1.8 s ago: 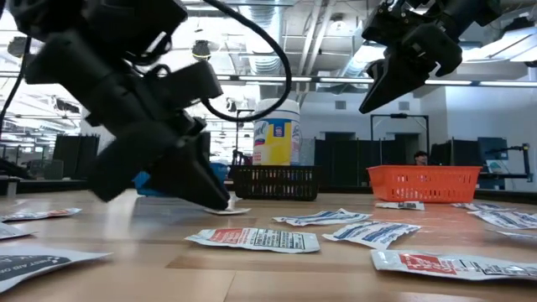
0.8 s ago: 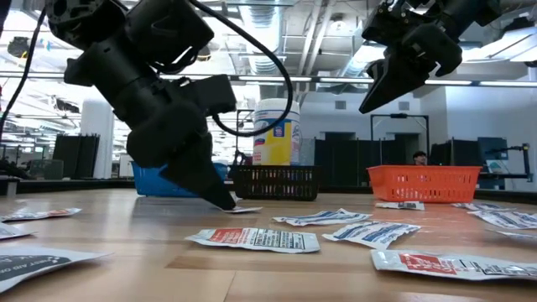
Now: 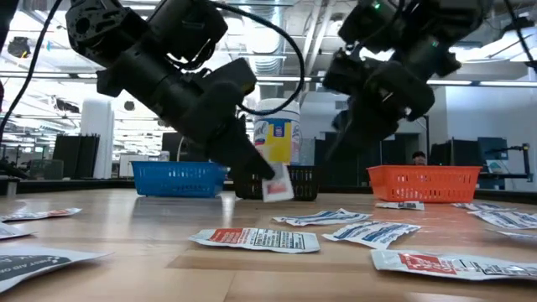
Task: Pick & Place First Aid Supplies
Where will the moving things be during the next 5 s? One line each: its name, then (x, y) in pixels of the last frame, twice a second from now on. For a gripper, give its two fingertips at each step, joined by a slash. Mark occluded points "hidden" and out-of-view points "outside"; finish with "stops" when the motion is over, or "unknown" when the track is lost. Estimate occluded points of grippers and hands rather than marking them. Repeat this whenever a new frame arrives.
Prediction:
small red and white packet: (277, 182) (284, 174) (293, 162) (301, 163) (362, 129) (412, 138) hidden hidden hidden hidden hidden
robot's left gripper: (273, 175)/(273, 175) (280, 164)/(280, 163) (288, 149)/(288, 149) (287, 148)/(288, 148) (285, 151)/(285, 151) stops
robot's right gripper: (329, 164)/(326, 166) (286, 149)/(285, 153) (288, 149)/(287, 153) (291, 154)/(291, 154) (360, 124)/(360, 124) (409, 135)/(409, 135) (401, 143)/(402, 139) (425, 155)/(424, 156) (422, 209)/(422, 206) (405, 186)/(406, 185) (400, 217)/(400, 213)

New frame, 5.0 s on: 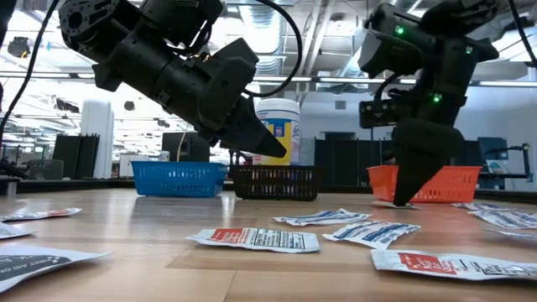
robot's right gripper: (400, 217)/(400, 213) (398, 209)/(398, 209) (383, 186)/(382, 186) (390, 188)/(379, 186) (388, 201)/(375, 198) (388, 206)/(376, 204) (388, 205)/(385, 205) (384, 198)/(383, 198) (406, 193)/(393, 194) (407, 194)/(378, 190) (402, 220)/(377, 213)

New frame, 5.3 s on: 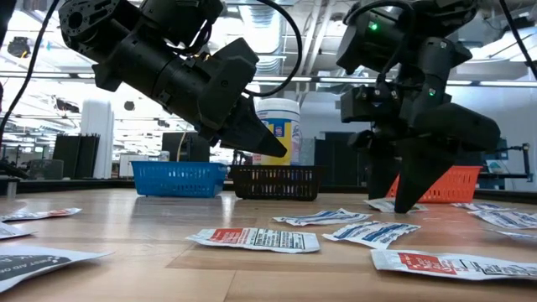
small black and white packet: (395, 205) (389, 204) (385, 202) (326, 148) hidden hidden hidden hidden hidden hidden hidden
blue and white wrapped bandage: (482, 207) (482, 207) (482, 207) (482, 207) (482, 207) (482, 207) (482, 207) (482, 207) (482, 206) (471, 208) (430, 195)
robot's right gripper: (407, 234)/(381, 225) (394, 227)/(380, 222) (375, 213)/(369, 211) (303, 142)/(303, 139) (297, 148)/(295, 142) (342, 141)/(334, 131) (445, 100)/(430, 100) (503, 166)/(483, 166) (497, 213)/(474, 203) (498, 223)/(478, 221) (465, 221)/(461, 221)

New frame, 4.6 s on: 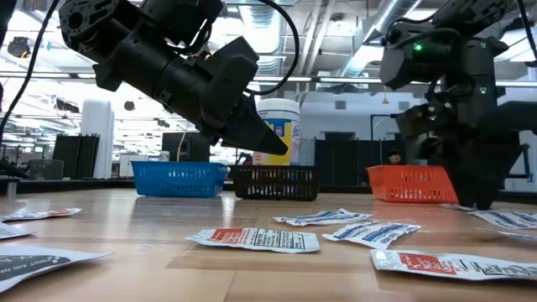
blue and white wrapped bandage: (469, 208) (421, 192) (374, 178) (333, 173) (305, 166) (297, 158) (289, 149) (296, 136) (305, 118) (305, 113) (307, 109)
robot's left gripper: (286, 150)/(286, 150) (286, 150)/(286, 150) (291, 146)/(292, 146) (291, 153)/(297, 147) (290, 154)/(297, 146) (290, 153)/(296, 148) (293, 152)/(293, 152) (291, 152)/(291, 152) (305, 129)/(305, 130) (307, 124)/(307, 124) (309, 119)/(309, 119)
robot's right gripper: (495, 223)/(479, 221) (462, 220)/(461, 220) (344, 158)/(344, 158) (306, 161)/(305, 161) (306, 153)/(306, 153) (295, 139)/(295, 139) (308, 148)/(306, 145) (322, 128)/(310, 128) (307, 113)/(297, 116) (303, 117)/(298, 117) (307, 125)/(302, 119)

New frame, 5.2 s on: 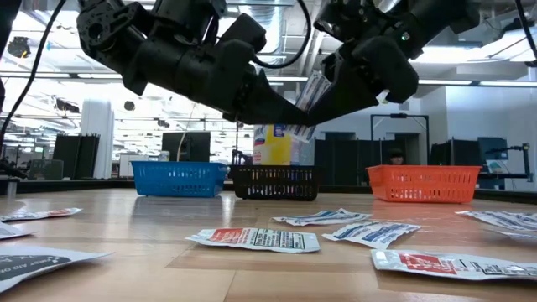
blue and white wrapped bandage: (307, 107) (306, 111) (307, 112) (308, 113) (308, 113) (309, 113) (311, 117) (319, 128) (318, 125) (291, 107) (238, 102)
robot's left gripper: (309, 120)/(309, 120) (306, 126)/(306, 126) (306, 126)/(306, 126) (306, 126)/(306, 126) (306, 126)/(306, 126) (306, 126)/(306, 126) (306, 126)/(306, 126) (306, 127)/(306, 127) (306, 127)/(306, 127) (285, 133)/(285, 134) (213, 91)/(214, 91)
robot's right gripper: (305, 123)/(301, 119) (306, 121)/(302, 117) (302, 116)/(300, 114) (302, 116)/(301, 116) (304, 118)/(302, 116) (300, 115)/(300, 115) (296, 111)/(295, 109) (308, 124)/(308, 124) (315, 133)/(313, 131) (356, 166)/(353, 163) (355, 166)/(353, 163)

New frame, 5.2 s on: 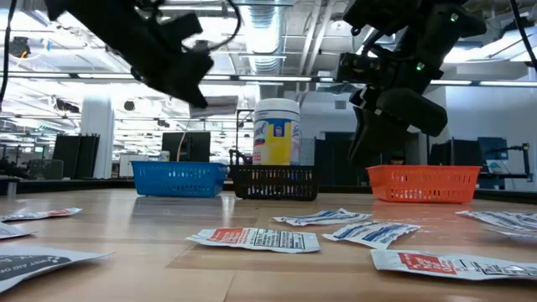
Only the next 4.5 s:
blue and white wrapped bandage: (322, 218) (322, 218) (322, 218) (322, 218) (322, 218) (322, 218) (316, 216) (310, 215) (305, 195) (301, 164)
robot's left gripper: (206, 105)/(206, 105) (191, 137)/(193, 138) (239, 117)/(240, 117) (242, 113)/(243, 113) stops
robot's right gripper: (352, 165)/(350, 162) (352, 165)/(350, 162) (333, 154)/(331, 152) (344, 172)/(337, 172) (325, 179)/(319, 179) (358, 193)/(351, 193) (347, 185)/(334, 186) (349, 210)/(338, 209) (338, 242)/(333, 240) (319, 160)/(318, 160)

